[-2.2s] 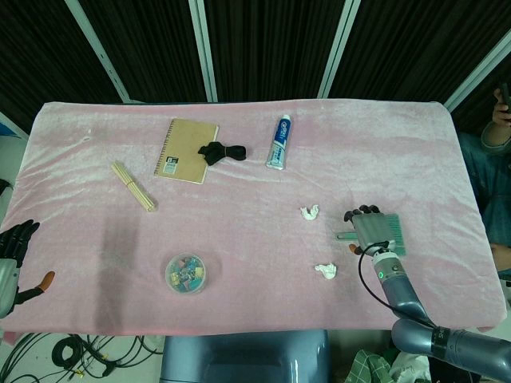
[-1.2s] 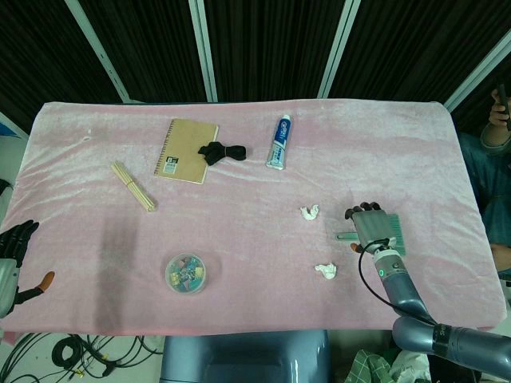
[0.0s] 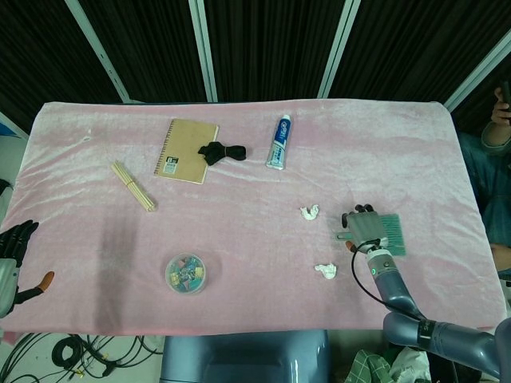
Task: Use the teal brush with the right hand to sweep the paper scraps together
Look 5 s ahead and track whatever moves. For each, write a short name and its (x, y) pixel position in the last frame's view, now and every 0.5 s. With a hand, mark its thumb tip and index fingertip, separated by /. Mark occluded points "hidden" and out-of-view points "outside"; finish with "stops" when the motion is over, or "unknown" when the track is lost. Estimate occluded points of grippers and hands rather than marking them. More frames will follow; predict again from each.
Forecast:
teal brush: (376, 235) (376, 235) (374, 236) (373, 237) (373, 243) (370, 273) (354, 282) (335, 282) (328, 258) (331, 230) (335, 233)
crumpled white paper scrap: (327, 271) (327, 271) (327, 271) (327, 271) (327, 271) (327, 271) (327, 271) (327, 271) hidden (323, 254) (323, 254)
right robot hand: (347, 242)/(344, 227) (346, 241)/(344, 230) (343, 241)/(343, 231) (342, 239)/(341, 230) (343, 240)/(344, 231) (345, 261)/(346, 252) (331, 274)/(332, 265) (313, 271)/(315, 262) (312, 238)/(317, 231) (321, 206)/(327, 200) (324, 211)/(329, 205)

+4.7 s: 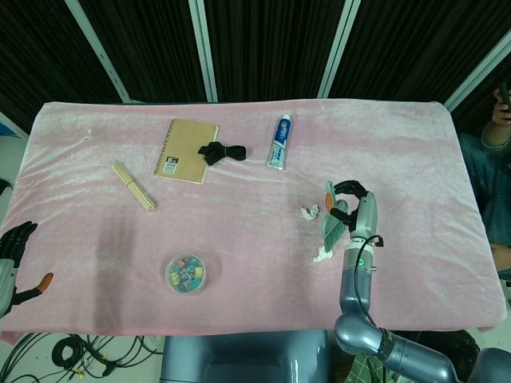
teal brush: (335, 219) (335, 242) (323, 255) (308, 239) (318, 211) (325, 224) (317, 226) (309, 224) (292, 223) (267, 225) (313, 210)
curved white paper scrap: (310, 213) (310, 213) (310, 213) (310, 213) (310, 213) (310, 213) (310, 213) hidden hidden (263, 221) (262, 223)
crumpled white paper scrap: (323, 254) (323, 254) hidden hidden (308, 237) (308, 237) (308, 237) (308, 237) (295, 238) (259, 247) (259, 248)
right robot hand: (328, 194)/(333, 189) (321, 222)/(326, 215) (305, 240)/(310, 232) (294, 221)/(300, 214) (309, 188)/(315, 182) (307, 210)/(311, 202) (297, 222)/(298, 212) (289, 216)/(292, 209) (277, 209)/(280, 201) (271, 205)/(274, 194) (322, 188)/(327, 174)

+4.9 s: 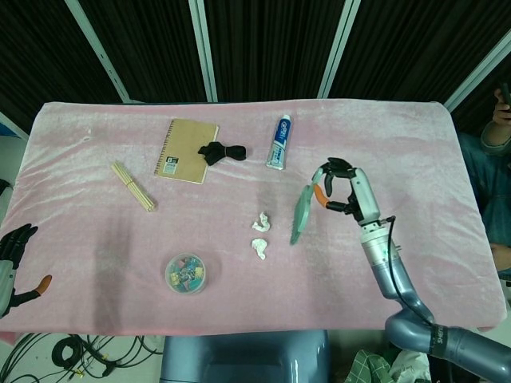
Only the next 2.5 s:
teal brush: (303, 208) (351, 219) (348, 231) (332, 235) (326, 237) (326, 237)
right robot hand: (315, 184)/(319, 171) (353, 201)/(357, 189) (341, 219)/(344, 208) (320, 236)/(321, 224) (320, 242)/(313, 217) (369, 244)/(365, 206)

